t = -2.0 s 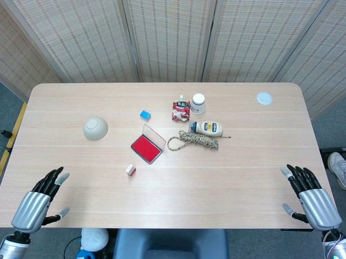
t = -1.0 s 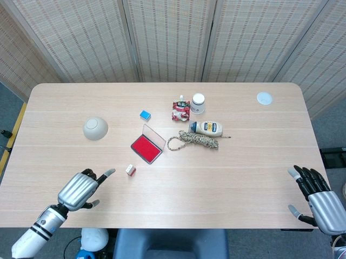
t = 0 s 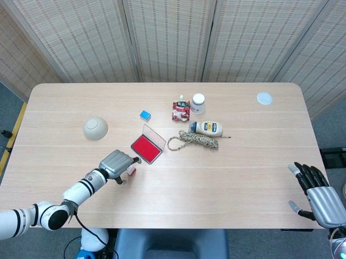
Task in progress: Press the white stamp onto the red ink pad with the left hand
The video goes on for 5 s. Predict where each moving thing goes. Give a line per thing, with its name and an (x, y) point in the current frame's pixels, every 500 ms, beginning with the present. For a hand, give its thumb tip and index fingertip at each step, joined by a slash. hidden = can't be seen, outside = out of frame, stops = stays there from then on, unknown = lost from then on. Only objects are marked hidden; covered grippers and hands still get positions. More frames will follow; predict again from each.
small white stamp with red base: (131, 170) (131, 170) (131, 170) (131, 170) (130, 171) (130, 171) (132, 167) (137, 160) (141, 153) (144, 148) (146, 148)
left robot hand: (126, 182)/(140, 162) (124, 180)/(138, 164) (123, 179)/(136, 164) (123, 178)/(134, 165) (124, 177)/(133, 166) (125, 176)/(132, 166) (127, 172)/(134, 162) (132, 165)/(139, 154) (137, 159)/(143, 148) (141, 154)/(147, 144) (143, 154)/(149, 143)
right robot hand: (290, 201)/(289, 165) (291, 201)/(291, 165) (292, 200)/(293, 164) (292, 200)/(292, 164) (292, 199)/(292, 163) (291, 199)/(291, 163) (291, 200)/(291, 163) (292, 199)/(292, 163) (293, 197)/(294, 161) (294, 195)/(295, 159) (296, 194)/(298, 158)

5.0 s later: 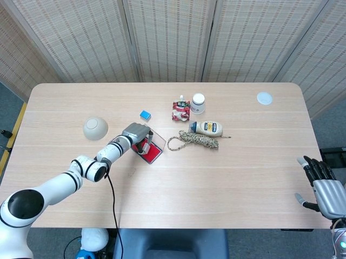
small white stamp with red base: (146, 148) (146, 149) (145, 150) (141, 158) (138, 169) stops
left robot hand: (143, 154)/(149, 144) (144, 155)/(149, 145) (142, 156)/(148, 146) (138, 163)/(144, 152) (134, 175)/(140, 164) (134, 178)/(140, 166) (133, 177)/(139, 166) (133, 176)/(140, 164) (124, 175)/(131, 155) (103, 176)/(106, 142) (68, 197)/(62, 162)
right robot hand: (296, 194)/(298, 158) (296, 194)/(298, 158) (296, 195)/(298, 160) (292, 199)/(293, 163) (292, 204)/(293, 167) (292, 203)/(293, 167) (292, 202)/(293, 166) (293, 202)/(295, 165) (293, 203)/(295, 166) (292, 205)/(293, 168) (288, 206)/(288, 170)

